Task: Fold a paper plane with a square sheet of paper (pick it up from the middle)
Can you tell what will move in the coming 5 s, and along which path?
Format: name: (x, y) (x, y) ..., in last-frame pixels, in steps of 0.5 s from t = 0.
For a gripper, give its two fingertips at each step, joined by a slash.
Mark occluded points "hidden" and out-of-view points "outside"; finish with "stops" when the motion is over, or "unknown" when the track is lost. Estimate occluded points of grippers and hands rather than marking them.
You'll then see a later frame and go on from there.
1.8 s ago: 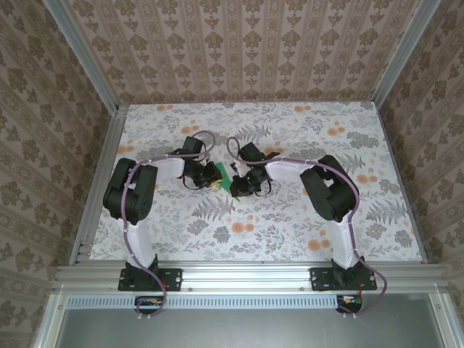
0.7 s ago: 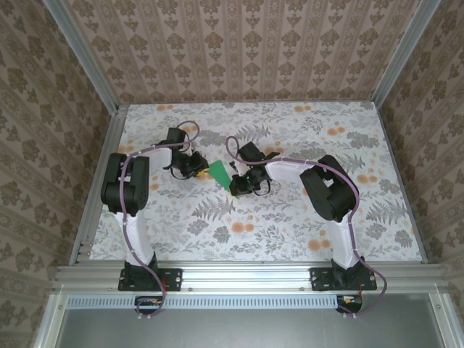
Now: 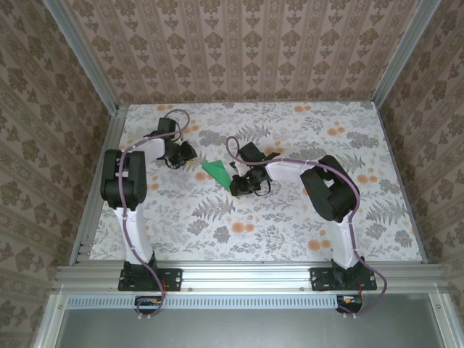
green folded paper plane: (221, 175) (225, 178) (228, 180) (230, 182) stops
robot's left gripper: (192, 160)/(194, 158) (196, 162)/(199, 160) (218, 185)/(221, 184) (224, 183)/(226, 182) (224, 183)/(225, 183) (224, 183)/(226, 182) (224, 183)/(226, 182) (225, 183)/(226, 182) (225, 183)/(227, 182) (225, 182)/(227, 182) (221, 175)/(231, 173)
robot's right gripper: (233, 194)/(235, 194) (236, 196)/(238, 196) (241, 202)/(242, 202) (242, 204)/(243, 204) (234, 195)/(235, 195) (234, 201)/(235, 201) (239, 205)/(240, 205) (245, 206)/(246, 206) (248, 207)/(248, 207) (251, 209)/(252, 209) (255, 186)/(266, 184)

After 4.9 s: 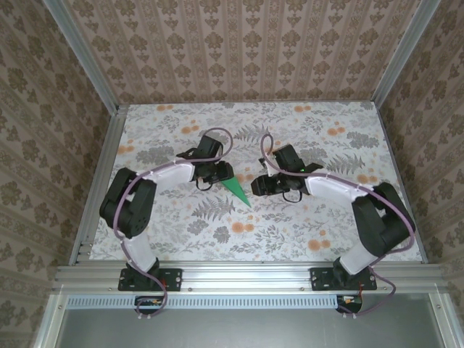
green folded paper plane: (233, 184) (233, 184) (233, 184) (246, 177) (259, 171) (257, 179) (252, 183) stops
robot's left gripper: (222, 177)/(230, 175) (218, 178)/(233, 176) (222, 184)/(230, 182) (231, 179)/(231, 179) (250, 168)/(250, 168) (246, 180)/(246, 180) (243, 182)/(243, 182) (243, 181)/(243, 181) (243, 182)/(243, 182) (223, 182)/(231, 177) (200, 186)/(216, 180)
robot's right gripper: (252, 190)/(260, 188) (265, 185)/(283, 183) (266, 182)/(284, 181) (270, 181)/(288, 181) (272, 173)/(289, 175) (264, 179)/(275, 181) (255, 187)/(261, 188) (251, 191)/(258, 192) (251, 191)/(258, 191) (258, 189)/(259, 189) (256, 189)/(260, 189)

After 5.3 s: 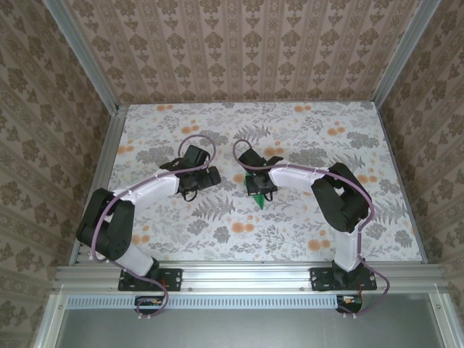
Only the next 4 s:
green folded paper plane: (254, 185) (249, 159) stops
robot's left gripper: (192, 186)/(213, 178) (178, 189)/(201, 180) (175, 192)/(199, 182) (174, 190)/(198, 181) (151, 172)/(175, 161) (119, 181)/(143, 168) (130, 174)/(155, 169) (136, 167)/(161, 164) (141, 165)/(166, 164)
robot's right gripper: (258, 189)/(258, 189) (252, 163)/(252, 163) (252, 164)/(254, 163) (250, 160)/(259, 159) (269, 134)/(297, 134) (328, 152)/(355, 161) (320, 156)/(346, 160) (312, 159)/(338, 161) (312, 158)/(338, 160)

